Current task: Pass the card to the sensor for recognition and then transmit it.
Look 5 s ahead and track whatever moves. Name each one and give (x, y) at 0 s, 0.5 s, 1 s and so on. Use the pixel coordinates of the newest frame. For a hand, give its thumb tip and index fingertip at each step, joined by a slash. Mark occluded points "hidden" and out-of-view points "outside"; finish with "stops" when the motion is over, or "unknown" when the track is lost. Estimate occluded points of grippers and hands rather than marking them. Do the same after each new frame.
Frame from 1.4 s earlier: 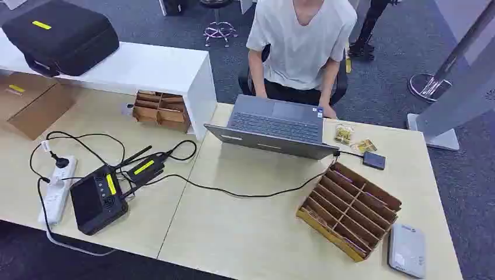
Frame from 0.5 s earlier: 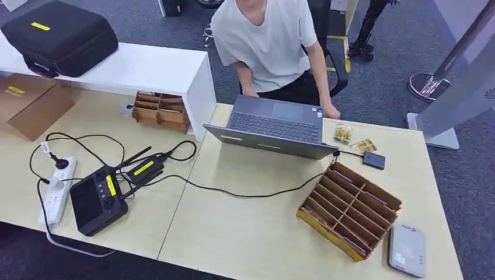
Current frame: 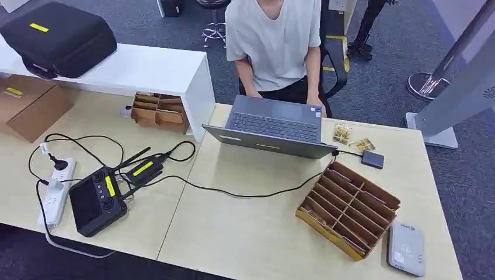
gold patterned card: (364, 146) (366, 145) (368, 144) (374, 142) (386, 136) (398, 131) (420, 141) (405, 135) (384, 126) (382, 114) (383, 109)
robot hand: outside outside outside outside outside outside (464, 162)/(470, 98) (416, 128)/(403, 78) (399, 138)/(387, 73) (384, 120)/(378, 102) (380, 114)/(377, 106)
human hand on the right: (309, 108)/(316, 116) (329, 116)/(337, 125) (349, 124)/(357, 134) (367, 128)/(373, 138) (381, 125)/(382, 133) (396, 123)/(391, 129) (414, 131)/(409, 137) (414, 134)/(408, 138) (394, 127)/(387, 131) (376, 110)/(374, 118) (354, 103)/(350, 109)

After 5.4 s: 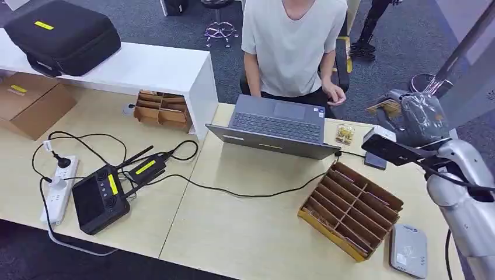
gold patterned card: (384, 108) (410, 164) (437, 201) (439, 216) (441, 230) (442, 245) (443, 253) (440, 259) (438, 258) (445, 233) (472, 181)
robot hand: (380, 111)/(377, 104) (404, 166)/(399, 159) (426, 201)/(421, 195) (430, 216)/(425, 209) (434, 230)/(429, 224) (438, 244)/(433, 238) (438, 251)/(434, 245) (434, 256)/(430, 251) (431, 256)/(428, 250) (440, 230)/(436, 225) (468, 181)/(465, 174)
human hand on the left: outside outside (275, 97)/(271, 104) (294, 89)/(293, 96) (312, 81)/(315, 88) (331, 73)/(336, 80) (337, 79)/(343, 86) (346, 46)/(352, 52) (340, 67)/(346, 73) (339, 72)/(345, 79) (343, 58)/(349, 63)
human hand on the right: (336, 100)/(329, 104) (321, 113)/(333, 118) (314, 103)/(329, 107) (318, 107)/(332, 111) (322, 111)/(334, 115) (326, 115)/(336, 119) stops

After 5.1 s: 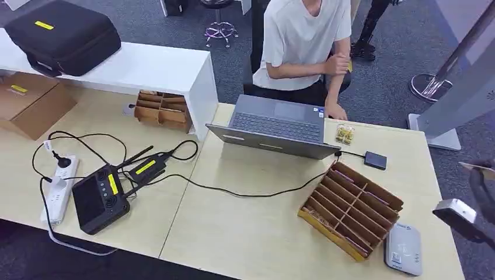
gold patterned card: (478, 169) (428, 85) (360, 65) (353, 73) (347, 82) (340, 92) (333, 101) hidden hidden hidden hidden
robot hand: (475, 170)/(472, 163) (422, 85)/(418, 78) (358, 67)/(359, 59) (357, 75)/(356, 67) (350, 85)/(348, 77) (343, 95)/(340, 87) (336, 104)/(333, 97) (334, 109)/(332, 85) (332, 114)/(332, 73) (336, 126)/(338, 73) (359, 167)/(369, 119)
human hand on the left: (343, 54)/(350, 60) (336, 85)/(341, 91) (353, 58)/(360, 84) (350, 70)/(353, 78) (343, 80)/(347, 88) (337, 89)/(340, 97) (330, 98)/(333, 107) (336, 102)/(338, 111) (341, 105)/(344, 116) (344, 106)/(348, 118) (341, 97)/(345, 107)

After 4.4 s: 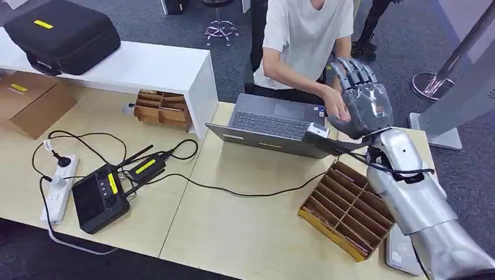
robot hand: (331, 118)/(332, 63) (355, 159)/(362, 110) (378, 200)/(393, 156) (402, 241)/(424, 202) (403, 243)/(425, 204) (383, 255)/(404, 211) (363, 267)/(382, 218) (350, 275)/(367, 223) (346, 276)/(363, 225) (343, 278)/(359, 226) (341, 278)/(356, 227)
human hand on the left: (345, 108)/(349, 120) (341, 99)/(345, 109) (338, 90)/(342, 99) (334, 82)/(339, 88) (326, 83)/(332, 90) (324, 79)/(329, 86) (322, 75)/(327, 82) (321, 73)/(326, 80) (322, 75)/(327, 82) stops
human hand on the right: outside outside outside (326, 114)/(336, 118) (317, 110)/(329, 118) (317, 107)/(327, 114) (316, 104)/(326, 110) (316, 103)/(325, 108) (316, 104)/(324, 111) stops

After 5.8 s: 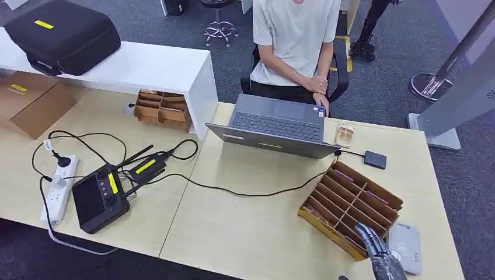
gold patterned card: hidden hidden hidden hidden hidden hidden hidden (365, 263) (365, 264) (365, 264) (380, 210)
wooden slotted card organizer: (350, 210) (350, 210) (350, 212) (350, 213) (350, 214) (350, 214) (349, 218) (346, 228) stops
robot hand: (341, 277)/(356, 227) (340, 277)/(354, 227) (341, 274)/(351, 232) (343, 271)/(348, 237) (343, 268)/(346, 241) (343, 268)/(346, 241) (345, 266)/(346, 246) (351, 260)/(349, 253) (353, 259)/(350, 254) (353, 259)/(350, 254) (367, 202)/(364, 195)

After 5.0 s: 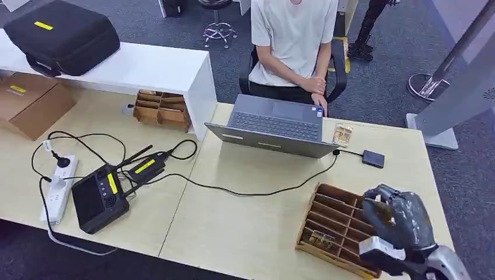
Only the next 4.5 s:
gold patterned card: (380, 210) (406, 126) (388, 85) (361, 55) (348, 56) hidden (350, 132) (350, 134) (350, 136) (350, 139)
robot hand: (367, 202)/(364, 195) (389, 118)/(386, 112) (375, 79)/(372, 73) (352, 52)/(349, 44) (341, 58)/(338, 46) (338, 77)/(336, 38) (341, 86)/(340, 32) outside outside outside
human hand on the left: (321, 77)/(326, 84) (315, 79)/(317, 86) (298, 86)/(298, 93) (278, 94)/(277, 100) (275, 96)/(273, 101) (275, 96)/(273, 101) (275, 96)/(273, 101) (277, 96)/(274, 102) (279, 97)/(276, 102) (281, 97)/(278, 103)
human hand on the right: (316, 104)/(322, 114) (323, 98)/(331, 101) (332, 82)/(338, 87) (341, 65)/(344, 72) (340, 61)/(338, 75) (338, 70)/(338, 83) (343, 106)/(353, 115) (346, 128)/(358, 136) (344, 132)/(354, 140) (342, 135)/(350, 143)

